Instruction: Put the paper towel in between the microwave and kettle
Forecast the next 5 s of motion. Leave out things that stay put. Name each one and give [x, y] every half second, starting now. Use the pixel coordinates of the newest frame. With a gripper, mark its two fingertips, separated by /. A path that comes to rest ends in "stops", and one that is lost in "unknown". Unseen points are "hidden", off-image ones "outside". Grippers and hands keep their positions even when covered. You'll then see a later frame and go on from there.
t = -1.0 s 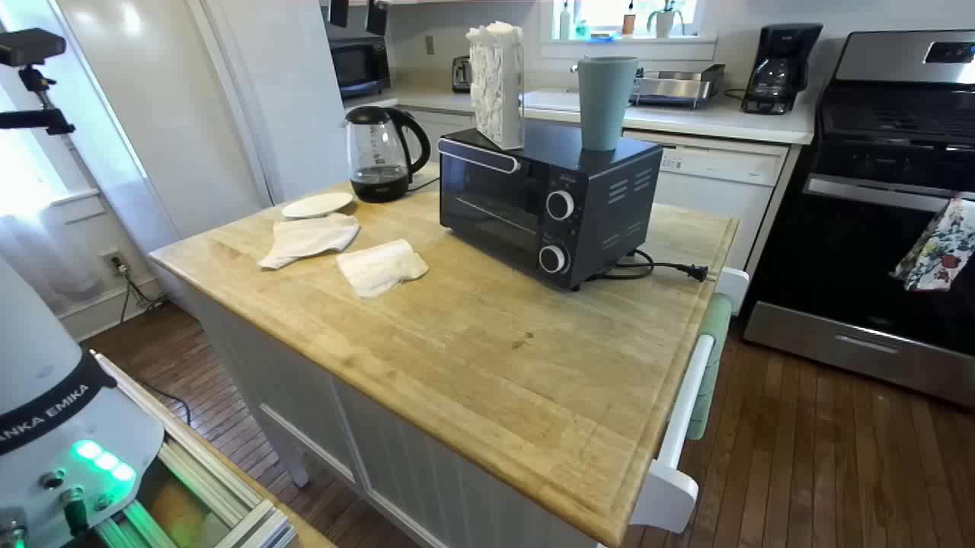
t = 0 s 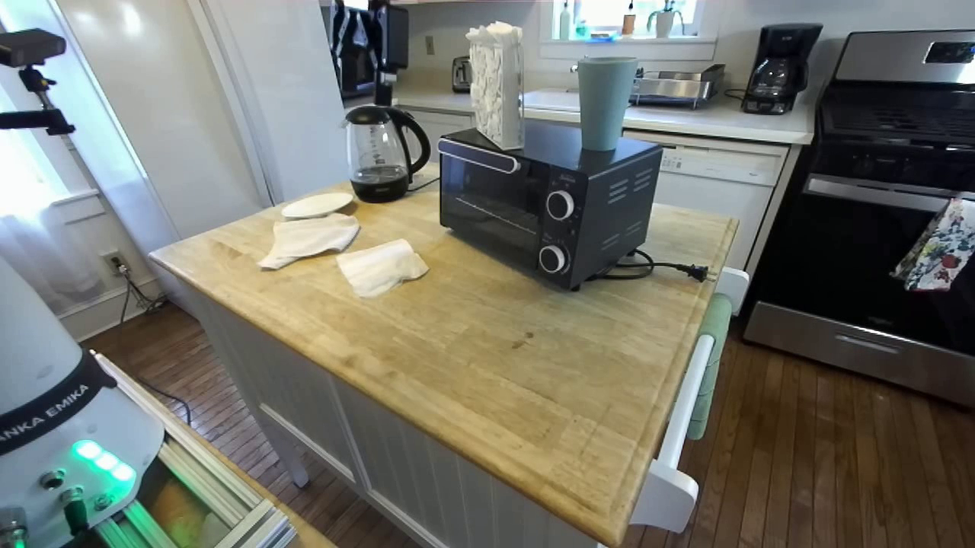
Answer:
white paper towel: [381, 268] [381, 268] [381, 268] [381, 268] [381, 268] [381, 268] [384, 266] [385, 258] [378, 239] [385, 210] [409, 190]
gripper: [383, 105]/[352, 93] [358, 205]/[337, 188] [348, 232]/[330, 217] [350, 232]/[332, 216] [356, 236]/[341, 220] [378, 248]/[366, 234] [393, 261]/[383, 246] [397, 259]/[393, 250] [385, 236]/[385, 236] [388, 191]/[388, 190] [414, 179]/[413, 178]

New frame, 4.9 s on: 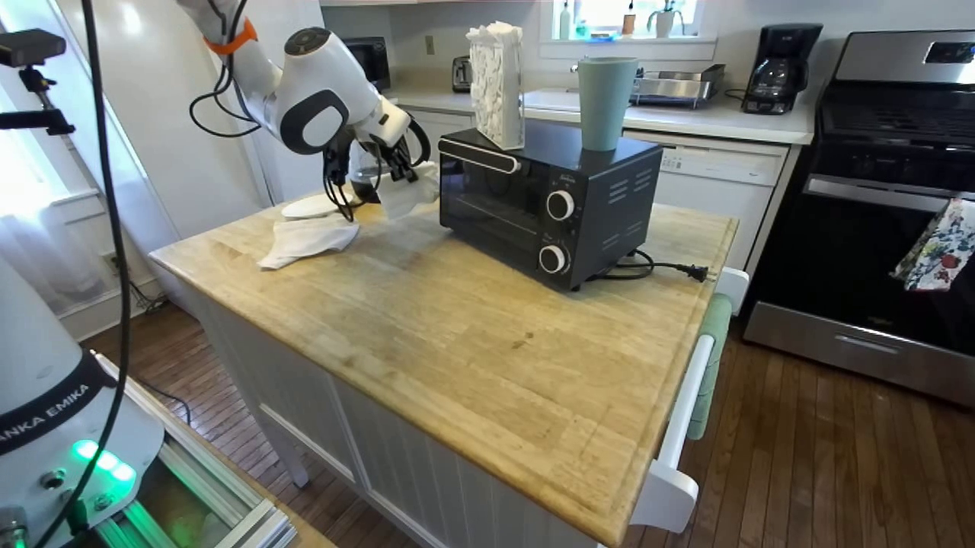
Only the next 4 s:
white paper towel: [408, 190] [411, 189] [416, 187] [430, 188] [441, 192] stops
gripper: [412, 178]/[412, 177] [414, 179]/[414, 178] [417, 173]/[417, 172] [430, 171]/[430, 170] [441, 174]/[442, 158] [440, 179]/[443, 149] [434, 166]/[437, 142] [387, 142]/[384, 122] [410, 127]/[389, 106]

